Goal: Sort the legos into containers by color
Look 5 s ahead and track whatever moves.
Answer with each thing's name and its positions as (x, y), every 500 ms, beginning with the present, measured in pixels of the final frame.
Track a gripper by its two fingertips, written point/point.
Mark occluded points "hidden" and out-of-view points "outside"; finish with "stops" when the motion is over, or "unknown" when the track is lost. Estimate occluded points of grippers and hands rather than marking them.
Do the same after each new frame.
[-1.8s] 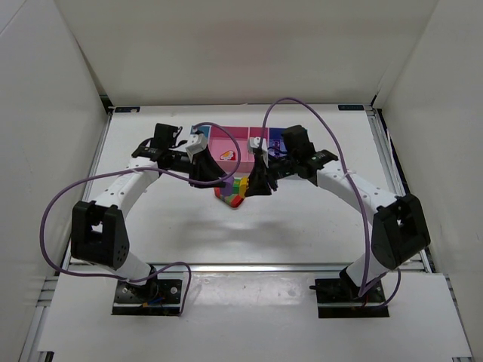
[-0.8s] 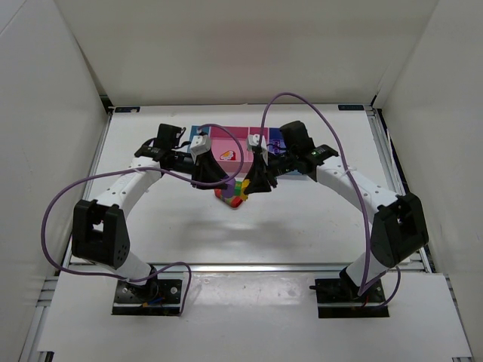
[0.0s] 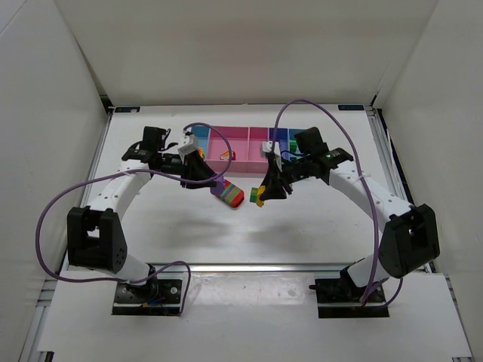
purple rounded lego brick: (217, 186) (241, 155) (272, 140) (277, 144) stops
green lego brick: (254, 195) (279, 185) (297, 182) (301, 179) (290, 172) (271, 155) (263, 163) (261, 164) stops
yellow lego brick: (261, 196) (285, 188) (301, 185) (305, 183) (295, 175) (278, 158) (270, 165) (267, 166) stops
robot's left gripper: (217, 176)/(217, 184) (234, 149)/(236, 154) (273, 130)/(276, 133) (273, 130)/(281, 134) (262, 135)/(266, 138) (257, 148)/(253, 155) (259, 151)/(257, 161) (260, 155)/(256, 165) (259, 156)/(255, 166) (262, 157)/(259, 164) (262, 156)/(259, 166)
robot's right gripper: (259, 198)/(258, 190) (281, 191)/(284, 183) (300, 186)/(307, 180) (304, 184)/(311, 178) (293, 175)/(297, 169) (275, 157)/(276, 150) (268, 166)/(267, 159) (267, 169)/(266, 163) (266, 166)/(265, 160) stops

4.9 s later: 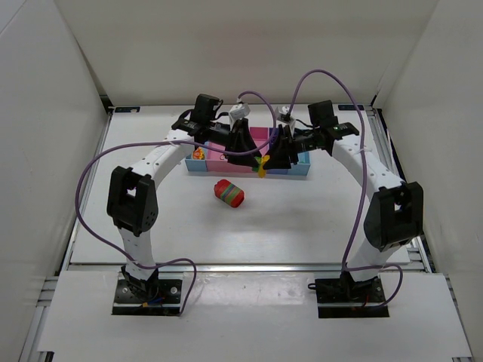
green lego brick: (257, 164) (259, 163) (259, 163) (256, 156) (273, 150) (293, 148) (293, 150) hidden hidden hidden (294, 152)
yellow lego brick: (263, 166) (265, 165) (271, 166) (293, 173) (310, 182) (320, 187) (304, 177) (282, 164) (254, 159) (228, 155) (203, 152)
robot's left gripper: (262, 156)/(259, 165) (261, 157)/(259, 164) (262, 157)/(260, 163) (252, 152)/(252, 157) (280, 135)/(283, 139) (294, 146)/(297, 149) (292, 140)/(300, 147) (207, 79)/(221, 81) (156, 119)/(166, 111) (153, 129)/(162, 120) (152, 130)/(161, 121)
robot's right gripper: (262, 166)/(262, 160) (264, 165)/(264, 159) (266, 165)/(266, 159) (293, 171)/(294, 165) (310, 188)/(313, 182) (319, 187)/(323, 182) (319, 183)/(324, 178) (280, 164)/(284, 160) (222, 138)/(225, 133) (194, 146)/(199, 141) (193, 149)/(201, 139)

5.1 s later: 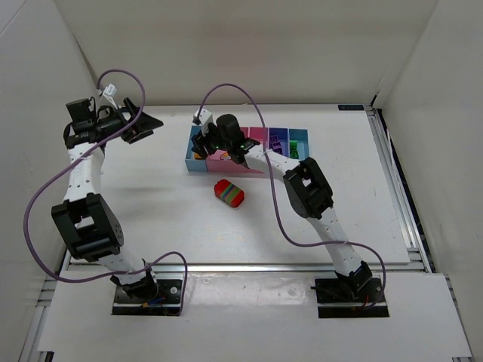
robot's left gripper: (152, 131)/(162, 122) (165, 134)/(176, 131) (210, 158)/(213, 177) (223, 157)/(214, 179) (235, 167)/(222, 186) (232, 181)/(219, 199) (232, 184)/(218, 202) (232, 183)/(219, 200) (230, 185)/(219, 200) (229, 186)/(221, 200) (228, 191)/(223, 205)
robot's right gripper: (193, 149)/(201, 138) (213, 157)/(220, 141) (269, 190)/(275, 175) (287, 184)/(296, 171) (295, 181)/(306, 170) stops

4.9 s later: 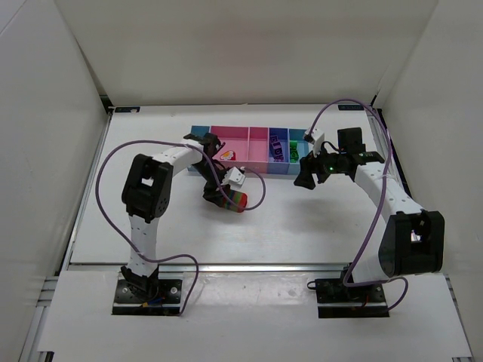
red rounded lego brick: (242, 202) (254, 177) (263, 165) (265, 165) (266, 164) (265, 163) (265, 163) (266, 162) (282, 154) (285, 154) (269, 139)
multicolored stack of lego plates: (233, 200) (245, 179) (254, 169) (256, 168) (256, 167) (256, 167) (255, 167) (255, 167) (252, 178) (246, 182) (231, 173)
red rounded lego brick: (223, 197) (235, 180) (243, 173) (244, 172) (245, 171) (244, 171) (244, 170) (244, 171) (240, 181) (234, 185) (220, 177)
robot's left gripper: (229, 192)/(222, 206) (230, 170)/(233, 188) (241, 162)/(246, 181) (243, 162)/(248, 182) (244, 161)/(249, 180) (243, 161)/(248, 180) (244, 160)/(249, 180) (245, 159)/(249, 179) (240, 171)/(244, 190) (233, 174)/(238, 193) (207, 162)/(218, 179)
robot's right gripper: (294, 183)/(304, 172) (284, 175)/(294, 169) (267, 167)/(274, 166) (264, 165)/(271, 164) (259, 164)/(261, 164) (259, 164)/(261, 164) (262, 162)/(264, 163) (264, 162)/(265, 162) (281, 153)/(282, 154) (283, 155)/(286, 155) (251, 132)/(255, 131)

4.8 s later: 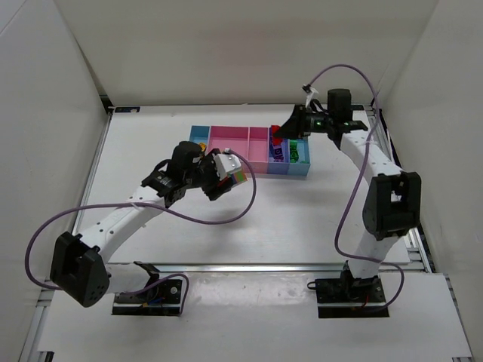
red rounded lego brick: (276, 134) (261, 143) (245, 152) (239, 155) (239, 155) (239, 155) (239, 155) hidden hidden hidden hidden
multicolored stack of lego plates: (237, 176) (224, 169) (211, 161) (213, 163) (220, 168) (227, 167) (229, 166) stops
red rounded lego brick: (226, 180) (213, 174) (201, 168) (202, 171) (210, 174) (216, 173) (218, 172) stops
robot's left gripper: (222, 169)/(230, 188) (196, 160)/(209, 174) (193, 160)/(207, 174) (198, 165)/(210, 181) (206, 163)/(217, 180) (213, 161)/(223, 179) stops
robot's right gripper: (273, 134)/(277, 134) (233, 142)/(237, 141) (229, 146)/(239, 143) (237, 136)/(240, 136) (237, 155)/(233, 155) (236, 158)/(234, 159) (233, 157)/(233, 158) (229, 161)/(230, 161) (229, 161)/(230, 161) (231, 159)/(232, 159) (232, 159)/(233, 159)

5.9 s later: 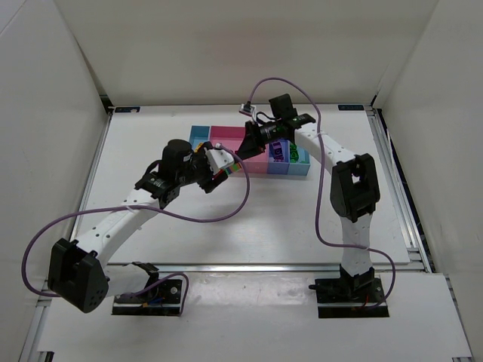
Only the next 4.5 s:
multicolored stack of lego plates: (232, 165) (239, 160) (251, 149) (254, 151) (265, 151) (263, 170) (253, 199) (253, 206) stops
red rounded lego brick: (221, 171) (221, 171) (217, 173) (214, 163) (210, 152) (212, 152) (206, 166) (201, 179) (198, 190) (198, 180)
robot's left gripper: (216, 159)/(225, 177) (219, 157)/(228, 176) (216, 162)/(225, 180) (206, 155)/(219, 165) (205, 148)/(215, 146) (207, 148)/(217, 147) (202, 160)/(214, 166) (195, 173)/(208, 184) (195, 180)/(206, 197) (194, 169)/(204, 188)
robot's right gripper: (234, 160)/(234, 160) (242, 157)/(242, 158) (255, 147)/(256, 148) (259, 150)/(259, 150) (270, 150)/(271, 149) (265, 173)/(266, 169) (259, 201)/(260, 196) (256, 206)/(262, 194) (249, 160)/(254, 154) (221, 167)/(226, 165)

